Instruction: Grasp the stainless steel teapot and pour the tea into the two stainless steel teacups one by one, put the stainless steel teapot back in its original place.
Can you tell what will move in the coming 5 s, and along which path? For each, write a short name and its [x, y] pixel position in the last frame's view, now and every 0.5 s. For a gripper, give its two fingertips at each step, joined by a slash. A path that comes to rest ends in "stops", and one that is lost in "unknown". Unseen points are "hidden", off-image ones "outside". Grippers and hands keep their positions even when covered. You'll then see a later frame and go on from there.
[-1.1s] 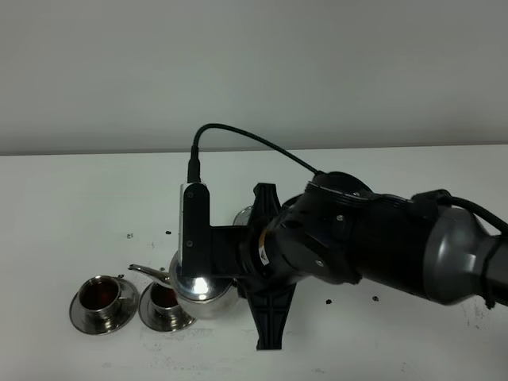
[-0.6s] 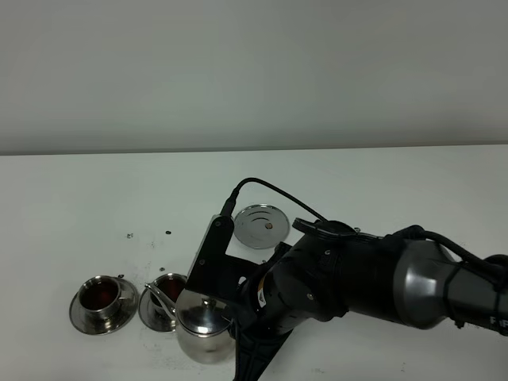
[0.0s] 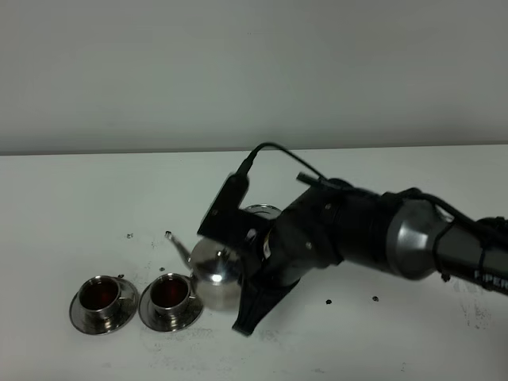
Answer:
stainless steel teapot: [218, 273] [260, 181] [257, 197] [260, 206] [260, 209] stops
black robot gripper: [244, 287]/[250, 279] [276, 199]/[283, 192] [272, 217]/[280, 209] [274, 226]/[283, 220] [274, 227]/[285, 220] [274, 212]/[291, 202] [274, 197]/[297, 185] [275, 188]/[300, 175] outside outside outside

